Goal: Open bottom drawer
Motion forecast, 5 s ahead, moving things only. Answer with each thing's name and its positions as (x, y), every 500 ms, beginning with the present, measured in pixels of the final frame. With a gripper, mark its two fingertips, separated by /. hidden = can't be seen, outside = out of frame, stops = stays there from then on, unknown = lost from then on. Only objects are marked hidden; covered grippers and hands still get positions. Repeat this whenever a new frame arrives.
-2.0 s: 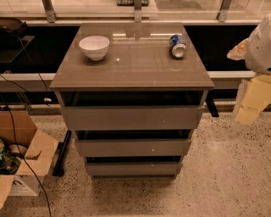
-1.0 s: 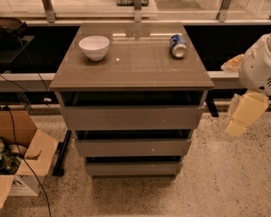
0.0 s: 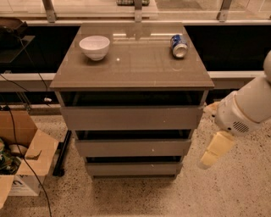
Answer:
robot gripper: (202, 167)/(205, 110) (200, 169)/(202, 114) (188, 176)/(191, 123) (165, 180)/(175, 133) (150, 181)/(164, 142) (147, 184)/(161, 151) (144, 184)/(161, 153) (139, 184)/(160, 157) (138, 183)/(158, 160) (137, 182)/(157, 161) (137, 183)/(157, 162)

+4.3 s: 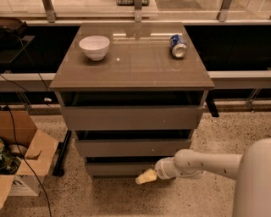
gray drawer: (134, 165) (134, 165) (134, 165) (134, 165) (134, 165) (134, 165) (134, 165) (134, 165) (133, 166) (133, 168) (133, 171)
robot gripper: (137, 182)/(158, 161) (137, 182)/(157, 162) (137, 183)/(156, 163) (137, 184)/(156, 163) (140, 181)/(160, 161) (142, 178)/(160, 160) (142, 174)/(158, 159) (142, 173)/(158, 160) (144, 171)/(155, 161) (145, 171)/(152, 165) (142, 174)/(154, 164)

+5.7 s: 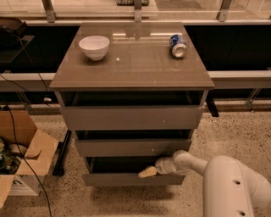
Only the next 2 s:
gray drawer: (133, 171) (133, 171) (133, 171) (133, 176) (133, 181)
robot gripper: (139, 175)/(155, 162) (141, 184)/(153, 168) (142, 192)/(151, 174) (143, 196)/(149, 182) (144, 199)/(148, 190)

